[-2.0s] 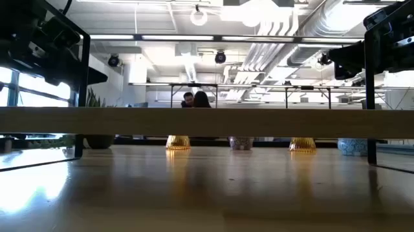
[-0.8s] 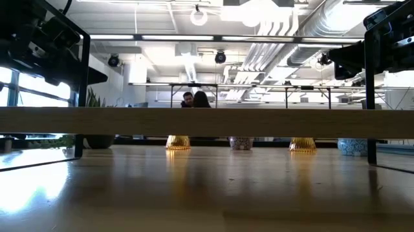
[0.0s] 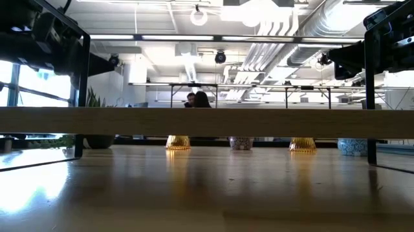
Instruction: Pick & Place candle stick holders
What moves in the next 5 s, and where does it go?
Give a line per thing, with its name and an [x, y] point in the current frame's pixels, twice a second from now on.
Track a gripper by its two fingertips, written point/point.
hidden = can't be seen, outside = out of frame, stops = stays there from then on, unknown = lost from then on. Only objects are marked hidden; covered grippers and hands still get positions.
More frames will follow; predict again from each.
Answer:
left gripper: [115, 65]/[114, 69] [116, 65]/[115, 69] [117, 45]/[117, 53] [116, 24]/[116, 38] [114, 15]/[115, 31] [115, 18]/[115, 34] [116, 23]/[116, 39] [117, 29]/[117, 44] [118, 40]/[118, 52] stops
right gripper: [328, 53]/[328, 57] [328, 53]/[328, 57] [328, 53]/[328, 57] [325, 47]/[325, 51] [322, 42]/[322, 46] [321, 39]/[321, 43] [319, 25]/[319, 28] [318, 10]/[318, 13] [301, 19]/[303, 21] [294, 28]/[299, 31] [293, 68]/[299, 70]

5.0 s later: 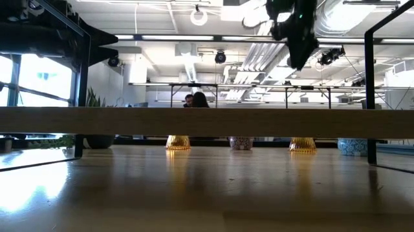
gold ribbed glass candlestick holder: [302, 135] [302, 135] [302, 135] [302, 135] [301, 135] [301, 135] [297, 128] [290, 94] [295, 42] [305, 20] [313, 36]
right gripper: [293, 68]/[299, 70] [294, 102]/[299, 102] [297, 109]/[301, 108] [299, 115]/[303, 114] [300, 123]/[304, 122] [298, 130]/[304, 129] [295, 123]/[299, 122] [291, 88]/[294, 87] [297, 28]/[307, 31] [304, 1]/[323, 9] [310, 16]/[332, 24]

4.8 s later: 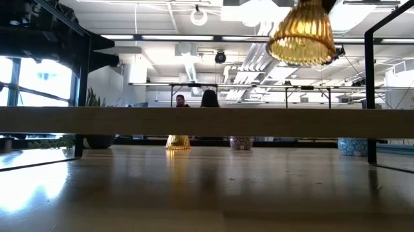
gold ribbed glass candlestick holder: [304, 24] [327, 54] [338, 67] [347, 78] [343, 80] [340, 82] [339, 81] [330, 75] [323, 66] [340, 67] [329, 69]
left gripper: [115, 44]/[118, 59] [108, 41]/[118, 57] [106, 41]/[117, 58] [104, 41]/[116, 58] [104, 41]/[116, 58] [104, 40]/[116, 58] [103, 40]/[116, 58] [102, 41]/[115, 59] stops
right gripper: [301, 3]/[325, 12] [323, 36]/[342, 43] [338, 53]/[339, 53] [349, 66]/[336, 63] [346, 68]/[335, 64] [344, 67]/[333, 63] [345, 61]/[332, 58] [336, 46]/[330, 51] [326, 30]/[332, 44] [337, 30]/[342, 44] [329, 34]/[336, 46]

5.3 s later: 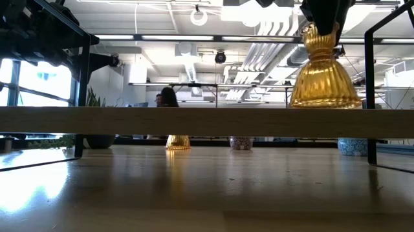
gold ribbed glass candlestick holder: [323, 70] [323, 82] [319, 80] stops
right gripper: [325, 35]/[332, 47] [327, 61]/[336, 66] [330, 56]/[337, 65] [328, 55]/[337, 64] [330, 48]/[341, 57] [339, 24]/[339, 40] [345, 8]/[338, 28] outside [325, 58]/[363, 71] [334, 108]/[369, 122] [338, 135]/[370, 146]

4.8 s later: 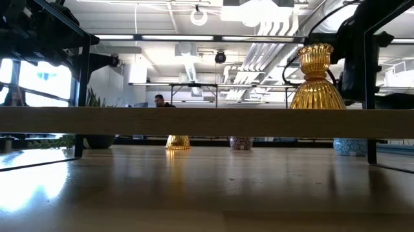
gold ribbed glass candlestick holder: [317, 81] [317, 81] [317, 81] [317, 81] [317, 81] [317, 81] [317, 81] [319, 81] [325, 81] [330, 81] [324, 82]
blue patterned round jar: [351, 143] [351, 143] [333, 102] [316, 61] [298, 21] hidden hidden hidden hidden [406, 35] [398, 51]
right gripper: [338, 133]/[371, 144] [338, 137]/[370, 148] [321, 95]/[349, 109] [305, 52]/[328, 71] [289, 9]/[307, 32] outside outside outside outside [413, 31]/[380, 45] [411, 46]/[374, 57]

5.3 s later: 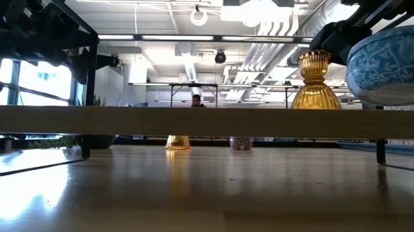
gold ribbed glass candlestick holder: [316, 84] [321, 84] [329, 82] [332, 81] [334, 82] [341, 80] [350, 79] stops
blue patterned round jar: [389, 66] [398, 62] [410, 53] [411, 54] [410, 67] [412, 86] [413, 89] stops
left gripper: [100, 41]/[113, 59] [100, 41]/[113, 59] [100, 41]/[113, 59] [100, 41]/[113, 59] [100, 41]/[113, 59] [100, 41]/[113, 59] [100, 41]/[113, 59] [100, 41]/[113, 59] [100, 41]/[113, 59] [104, 45]/[115, 61] [108, 49]/[117, 62]
right gripper: [408, 61]/[367, 70] [412, 58]/[376, 67] [413, 50]/[386, 61] [413, 52]/[388, 63] [413, 63]/[388, 73] [413, 75]/[396, 84] [413, 71]/[404, 81] outside outside outside outside

